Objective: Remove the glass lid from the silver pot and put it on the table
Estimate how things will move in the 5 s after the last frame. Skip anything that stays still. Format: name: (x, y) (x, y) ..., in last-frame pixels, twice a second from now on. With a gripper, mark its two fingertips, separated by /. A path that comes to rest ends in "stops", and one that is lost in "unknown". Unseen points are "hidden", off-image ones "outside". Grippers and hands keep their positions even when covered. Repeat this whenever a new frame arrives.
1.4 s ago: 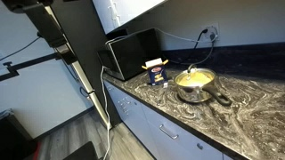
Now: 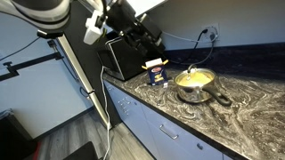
glass lid: (195, 77) (195, 77) (195, 77) (195, 77) (195, 77) (195, 77) (194, 76) (195, 69) (196, 61) (220, 67) (253, 77)
gripper: (162, 49)/(146, 52) (191, 55)/(171, 57) (191, 59)/(171, 59) (194, 68)/(177, 65) (200, 67)/(183, 64) (198, 68)/(189, 66) (195, 68)/(192, 67) (194, 60)/(191, 60) (194, 49)/(191, 49) (220, 47)/(216, 47) (272, 48)/(266, 47)

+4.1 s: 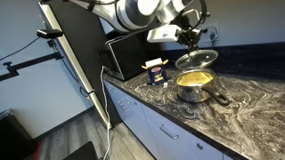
glass lid: (196, 60) (229, 69) (261, 79) (276, 91) (279, 104) (280, 113) stops
gripper: (197, 49)/(194, 49) (232, 46)/(228, 46) outside/(281, 51) outside outside outside outside outside (276, 48)/(247, 43) (212, 33)/(188, 34) (192, 32)/(169, 34)

